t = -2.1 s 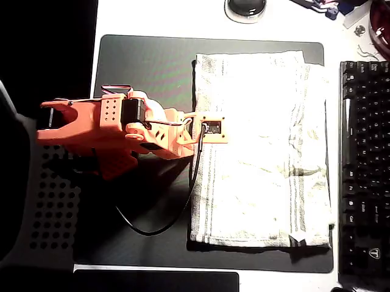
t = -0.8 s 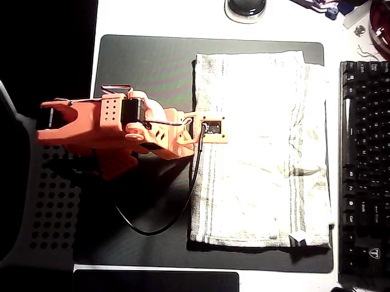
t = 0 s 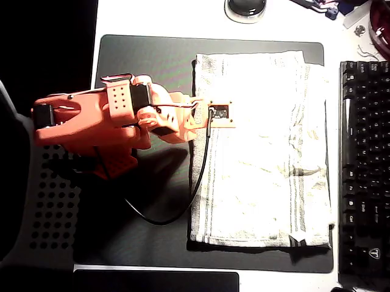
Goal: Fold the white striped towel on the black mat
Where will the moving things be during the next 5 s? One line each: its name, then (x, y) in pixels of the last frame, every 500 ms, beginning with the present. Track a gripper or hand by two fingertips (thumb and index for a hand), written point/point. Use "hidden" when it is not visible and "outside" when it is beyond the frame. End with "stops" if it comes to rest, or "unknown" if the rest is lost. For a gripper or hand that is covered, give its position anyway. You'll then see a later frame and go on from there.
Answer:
orange robot gripper: (194, 124)/(194, 129) (214, 82)/(216, 87) (238, 55)/(242, 66) (255, 41)/(261, 61) (262, 42)/(268, 65) (268, 52)/(270, 68) (271, 62)/(272, 67) (272, 58)/(274, 63) (279, 48)/(280, 52) (287, 42)/(288, 46) (292, 74)/(292, 79)
human hand: outside (2, 263)/(12, 250) (29, 238)/(48, 214) (53, 227)/(74, 201) (61, 227)/(82, 200) (69, 233)/(87, 206) (70, 232)/(90, 207) (64, 227)/(86, 201) (50, 232)/(71, 205) (32, 252)/(51, 229) (18, 291)/(35, 284)

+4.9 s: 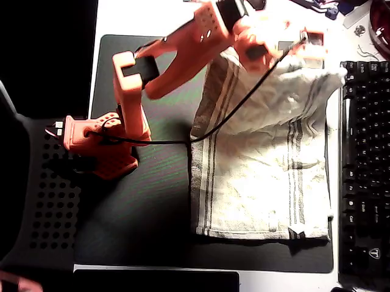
white striped towel: (264, 144) (267, 179) (262, 186) (261, 188) (261, 188) (261, 188) (261, 188) (261, 188) (261, 188) (261, 188) (260, 167)
orange robot gripper: (293, 58)/(294, 63) (289, 137)/(288, 142) (279, 205)/(276, 210) (283, 200)/(273, 215) (284, 169)/(275, 188) (276, 151)/(269, 170) (272, 137)/(267, 155) (269, 133)/(264, 150) (273, 143)/(269, 155) (274, 144)/(272, 151) (274, 120)/(274, 126)
human hand: (18, 291)/(35, 284) outside outside outside outside outside outside outside outside outside (73, 291)/(85, 282)

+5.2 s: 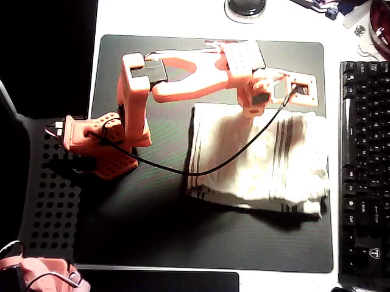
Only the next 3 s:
orange robot gripper: (275, 111)/(275, 117) (271, 107)/(271, 117) (234, 117)/(233, 127) (202, 131)/(202, 138) (191, 139)/(190, 144) (189, 140)/(189, 145) (188, 142)/(187, 147)

